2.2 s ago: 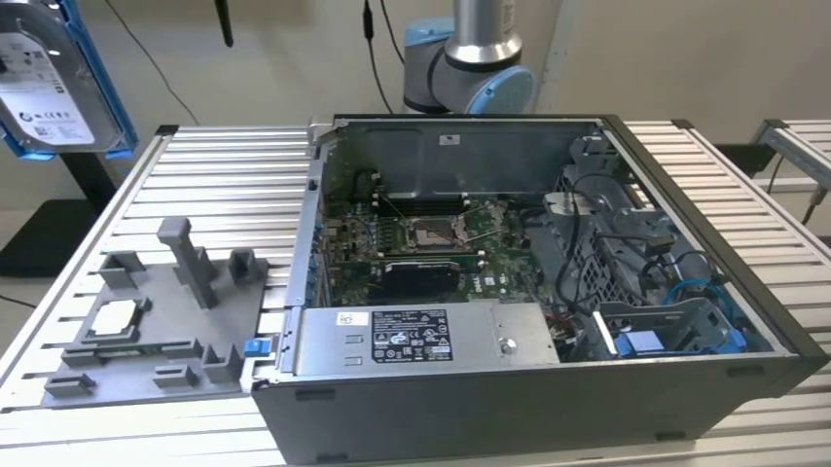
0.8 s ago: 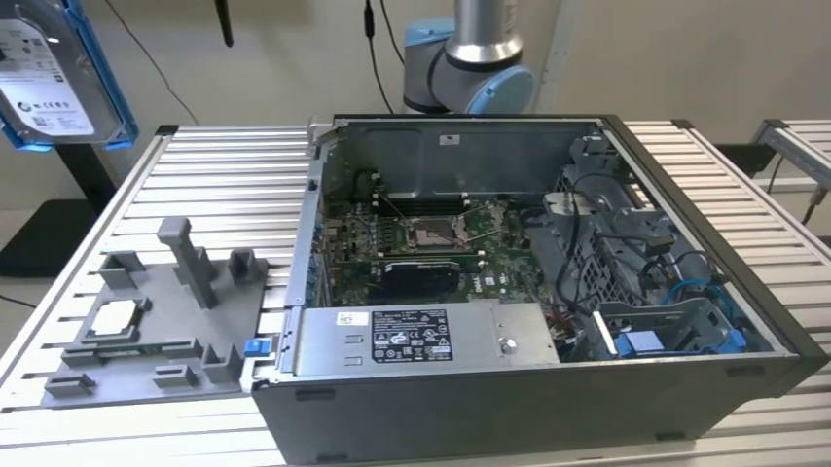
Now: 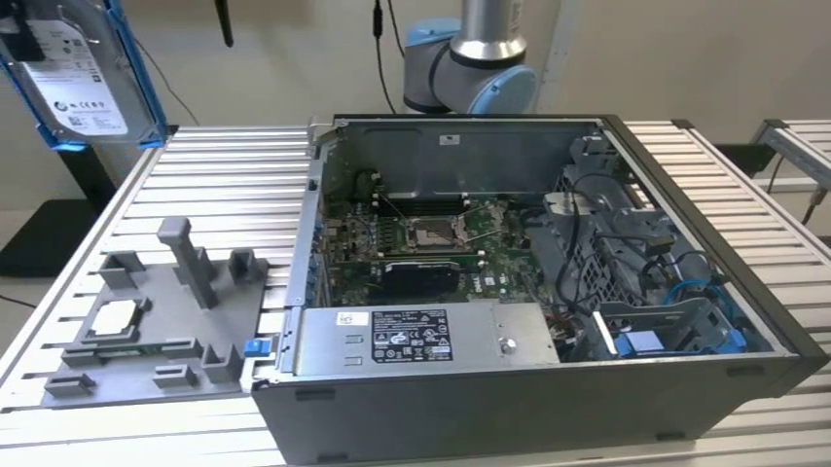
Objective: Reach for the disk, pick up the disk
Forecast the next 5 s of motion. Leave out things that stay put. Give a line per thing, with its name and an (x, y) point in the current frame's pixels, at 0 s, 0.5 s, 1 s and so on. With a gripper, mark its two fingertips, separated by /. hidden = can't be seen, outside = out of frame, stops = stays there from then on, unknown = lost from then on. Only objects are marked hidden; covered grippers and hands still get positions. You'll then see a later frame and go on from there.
hard disk in blue caddy: (74, 66) (99, 66) (125, 66) (150, 65) (175, 65) (198, 65) (219, 65) (247, 65) (274, 65) (295, 65) (322, 64)
gripper: (67, 70)/(67, 70) (96, 69)/(96, 69) (124, 68)/(124, 68) (151, 68)/(151, 68) (178, 67)/(178, 67) (205, 66)/(205, 66) (231, 66)/(231, 66) (256, 65)/(256, 65) (282, 65)/(282, 65) (307, 64)/(307, 64) (331, 64)/(331, 64)

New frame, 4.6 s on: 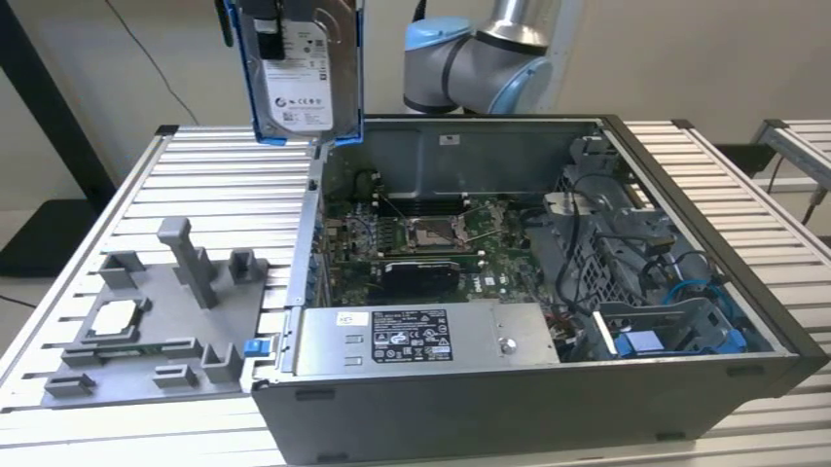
hard disk in blue caddy: (299, 65) (327, 64) (354, 64) (379, 64) (404, 63) (428, 62) (449, 62) (471, 62) (493, 61) (519, 60) (540, 59)
gripper: (312, 64)/(312, 64) (336, 63)/(336, 63) (360, 63)/(360, 63) (384, 62)/(384, 62) (407, 62)/(407, 62) (430, 61)/(430, 61) (452, 61)/(452, 61) (475, 60)/(475, 60) (497, 60)/(497, 60) (518, 59)/(518, 59) (539, 59)/(539, 59)

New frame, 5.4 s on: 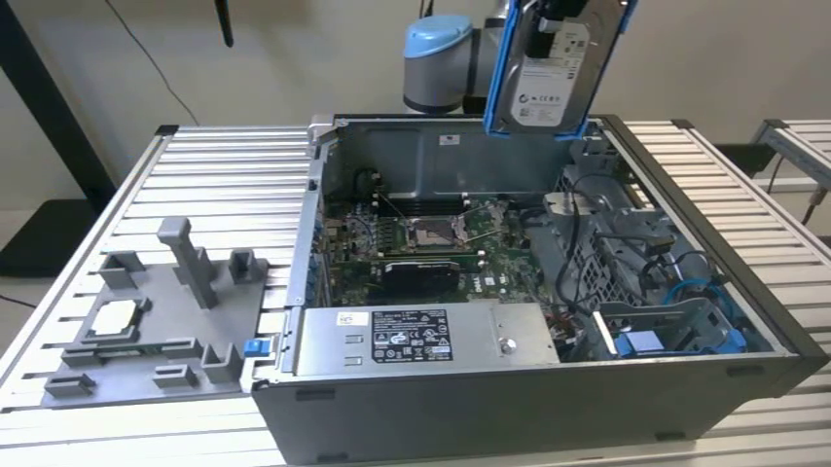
hard disk in blue caddy: (560, 58) (572, 58) (581, 60) (587, 63) (592, 66) (598, 63) (603, 64) (610, 67) (620, 72) (630, 77) (641, 82)
gripper: (556, 59)/(556, 59) (573, 58)/(573, 58) (575, 58)/(575, 58) (580, 61)/(580, 61) (586, 67)/(586, 67) (592, 65)/(592, 65) (598, 64)/(598, 64) (605, 70)/(605, 70) (613, 77)/(613, 77) (622, 84)/(622, 84) (633, 90)/(633, 90)

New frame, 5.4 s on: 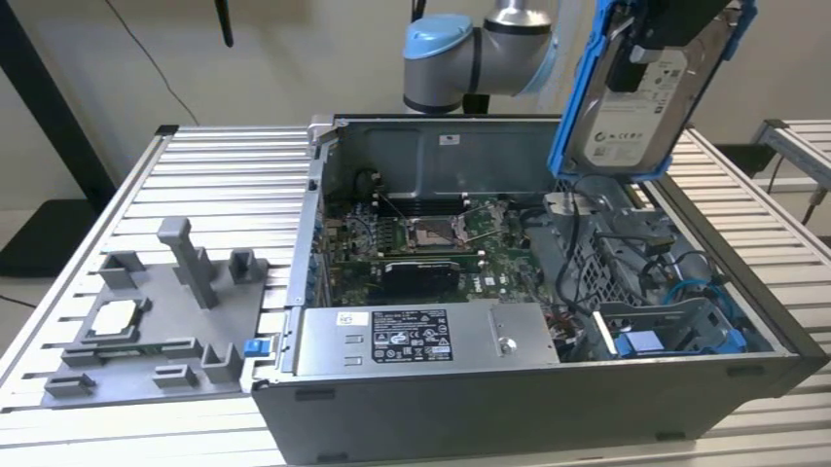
hard disk in blue caddy: (649, 86) (663, 92) (677, 100) (692, 108) (703, 121) (714, 134) (725, 147) (734, 157) (734, 162) (731, 173) (736, 184)
gripper: (642, 95)/(642, 95) (654, 101)/(654, 101) (667, 109)/(667, 109) (679, 119)/(679, 119) (692, 130)/(692, 130) (705, 143)/(705, 143) (721, 158)/(721, 158) (731, 168)/(731, 168) (729, 172)/(729, 172) (725, 179)/(725, 179) (728, 187)/(728, 187)

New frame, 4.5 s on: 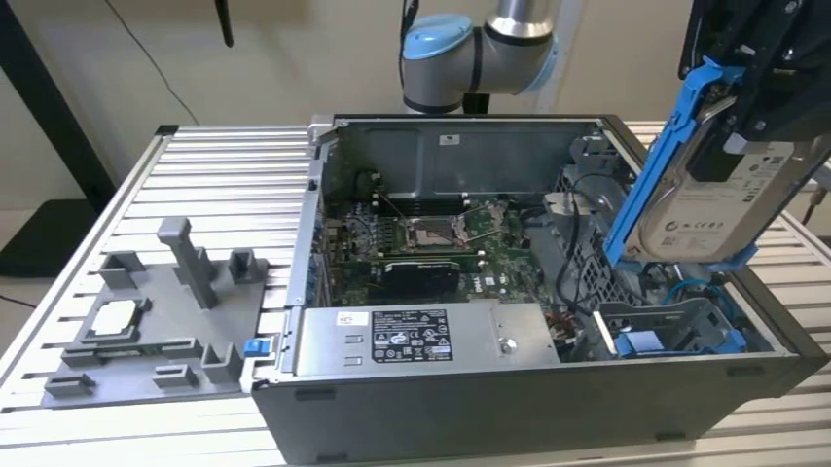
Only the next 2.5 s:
hard disk in blue caddy: (731, 173) (736, 184) (741, 197) (740, 215) (735, 228) (727, 239)
gripper: (725, 179)/(725, 179) (728, 187)/(728, 187) (730, 198)/(730, 198) (733, 215)/(733, 215) (730, 226)/(730, 226) (723, 234)/(723, 234)

